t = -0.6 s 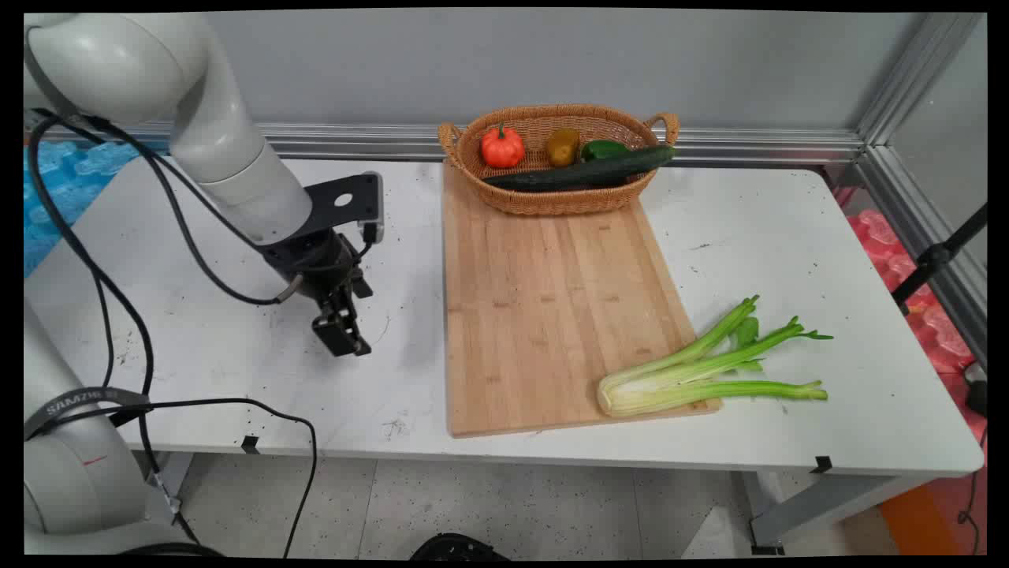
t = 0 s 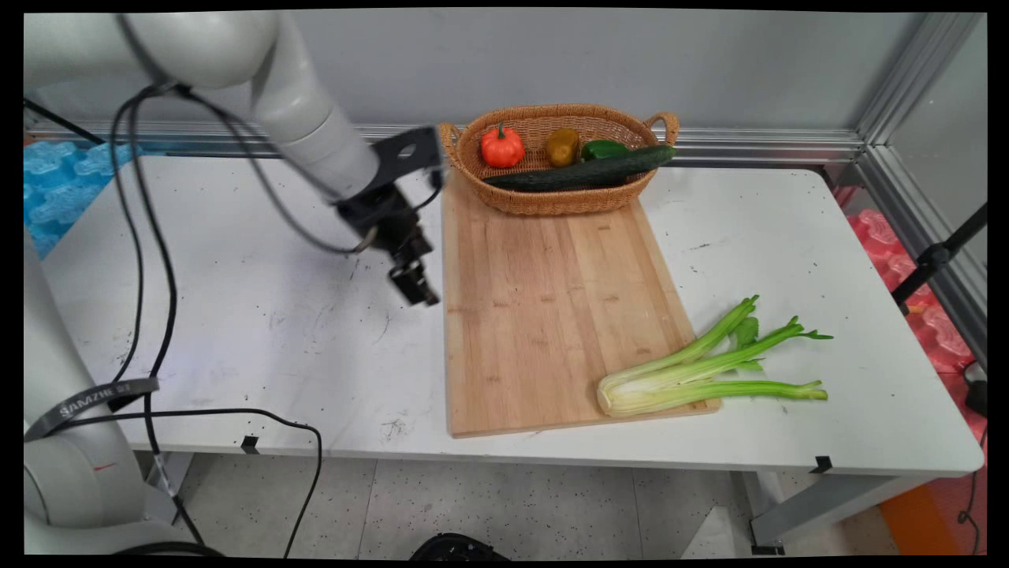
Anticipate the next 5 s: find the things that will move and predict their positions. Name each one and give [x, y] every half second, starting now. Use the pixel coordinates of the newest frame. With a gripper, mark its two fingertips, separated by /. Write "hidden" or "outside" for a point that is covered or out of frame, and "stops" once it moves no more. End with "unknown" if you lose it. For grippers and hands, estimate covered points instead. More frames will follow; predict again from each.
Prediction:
dark green cucumber: [582, 172] [582, 172] [582, 172] [582, 172] [582, 172] [582, 172] [581, 172] [586, 164] [607, 149] [640, 137] [656, 157]
black robot gripper: [426, 305]/[427, 251] [482, 247]/[480, 200] [539, 189]/[534, 150] [568, 165]/[562, 129] [569, 173]/[565, 138] [565, 184]/[563, 150] [564, 186]/[563, 160] [571, 175]/[569, 157] [592, 160]/[587, 144] [627, 150]/[619, 133] [648, 173]/[639, 152]

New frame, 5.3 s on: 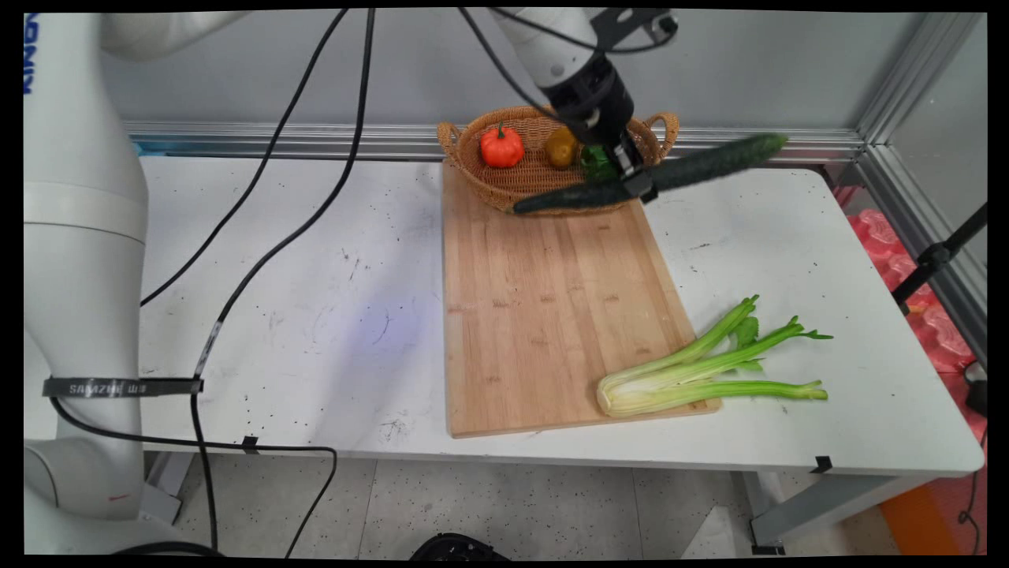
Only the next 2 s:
dark green cucumber: [654, 177] [625, 233] [605, 275] [593, 309] [593, 322]
black robot gripper: [646, 192]/[637, 170] [618, 249]/[610, 227] [602, 291]/[594, 269] [592, 325]/[584, 303] [593, 338]/[585, 316]

